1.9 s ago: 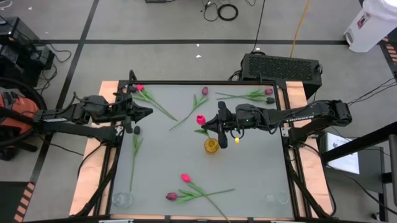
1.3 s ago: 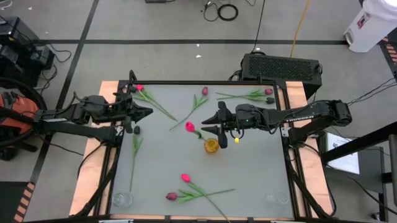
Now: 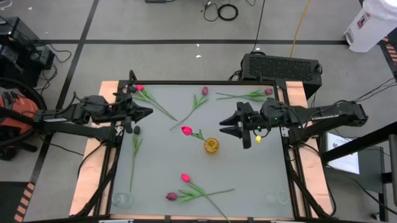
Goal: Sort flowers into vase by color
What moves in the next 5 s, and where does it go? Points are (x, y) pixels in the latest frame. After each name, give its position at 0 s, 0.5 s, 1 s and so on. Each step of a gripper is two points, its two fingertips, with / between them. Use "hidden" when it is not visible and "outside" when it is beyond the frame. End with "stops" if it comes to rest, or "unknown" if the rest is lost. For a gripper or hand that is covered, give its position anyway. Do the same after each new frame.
robot's left gripper: (154, 111)/(154, 112) (154, 111)/(154, 112) (154, 111)/(154, 112) (154, 111)/(154, 112) (154, 117)/(154, 118) (154, 117)/(154, 118) (154, 118)/(154, 118) (158, 118)/(158, 119) (160, 114)/(162, 115) (164, 107)/(166, 109) (167, 114)/(169, 115)
robot's right gripper: (220, 130)/(220, 125) (224, 140)/(224, 135) (224, 139)/(224, 138) stops

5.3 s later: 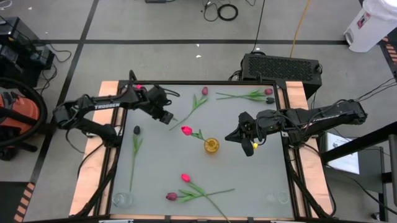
robot's left gripper: (167, 119)/(169, 121) (171, 122)/(174, 124) (175, 124)/(177, 126) (177, 122)/(179, 123) (180, 120)/(183, 121) (180, 121)/(183, 121) (178, 124)/(181, 125) (178, 123)/(181, 124) (177, 122)/(179, 123) (177, 126)/(179, 127) (177, 126)/(179, 127)

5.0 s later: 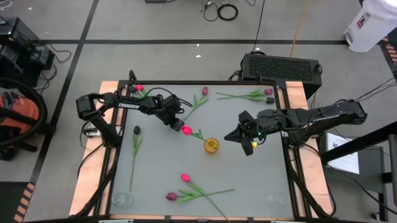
purple tulip: (193, 108) (192, 107) (192, 107) (191, 97) (188, 84) (185, 74) (188, 68) (191, 69) (193, 69) (197, 74) (198, 76)
robot's left gripper: (177, 126)/(179, 127) (176, 128)/(176, 128) (176, 128)/(176, 128) (177, 121)/(177, 121) (175, 112)/(175, 112) (171, 104)/(171, 104) (172, 106)/(172, 106) (173, 107)/(173, 107) (173, 105)/(173, 105) (173, 109)/(173, 109) (174, 112)/(174, 112)
robot's right gripper: (225, 139)/(225, 139) (225, 139)/(225, 139) (225, 139)/(225, 139) (224, 136)/(224, 136) (222, 128)/(222, 128) (220, 113)/(220, 113) (212, 93)/(213, 92) (199, 81)/(202, 78) (195, 75)/(197, 73) stops

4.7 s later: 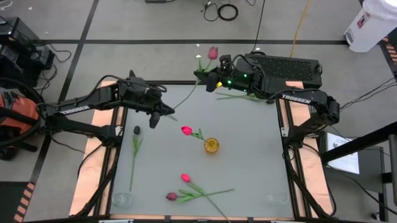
purple tulip: (198, 76) (198, 76) (198, 77) (198, 77) (198, 77) (210, 75) (222, 82) (225, 96) (225, 106) (221, 109) (218, 112)
robot's left gripper: (173, 112)/(173, 112) (174, 112)/(174, 112) (173, 111)/(173, 111) (173, 110)/(173, 110) (168, 107)/(170, 110) (157, 108)/(159, 111) stops
robot's right gripper: (195, 72)/(197, 70) (195, 72)/(197, 71) (195, 73)/(195, 73) (195, 73)/(195, 73) (196, 72)/(196, 72) (206, 67)/(206, 67) (220, 76)/(220, 76) (221, 93)/(221, 93) (219, 103)/(219, 103) (210, 112)/(210, 112) (209, 111)/(209, 111)

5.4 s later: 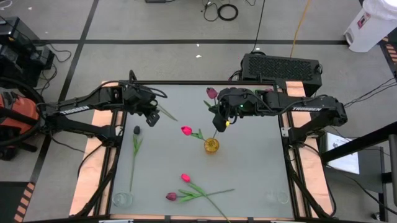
purple tulip: (215, 115) (215, 117) (213, 119) (211, 120) (210, 121) (210, 122) (209, 124) (209, 125) stops
robot's right gripper: (209, 110)/(209, 110) (211, 112)/(211, 112) (209, 112)/(209, 112) (206, 114)/(206, 114) (207, 115)/(207, 115) (206, 117)/(206, 117) (205, 120)/(205, 120) (205, 120)/(205, 120) (203, 122)/(203, 122) stops

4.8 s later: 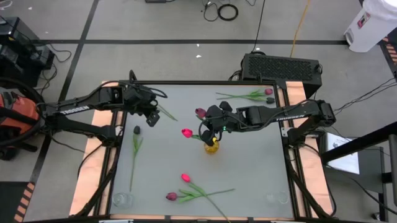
purple tulip: (206, 128) (208, 125) (211, 121) stops
robot's left gripper: (157, 109)/(159, 112) (157, 109)/(159, 112) (157, 109)/(159, 112) (157, 109)/(159, 112) (157, 110)/(159, 113) (158, 111)/(159, 113) (159, 113)/(159, 113) (160, 123)/(160, 123) (168, 135)/(168, 136) (175, 165)/(175, 165) (185, 178)/(185, 179)
robot's right gripper: (203, 123)/(203, 122) (202, 124)/(204, 120) (204, 123)/(208, 117) (216, 117)/(219, 111) (224, 116)/(228, 111) (233, 113)/(233, 113) (234, 113)/(234, 113) (233, 118)/(233, 118) stops

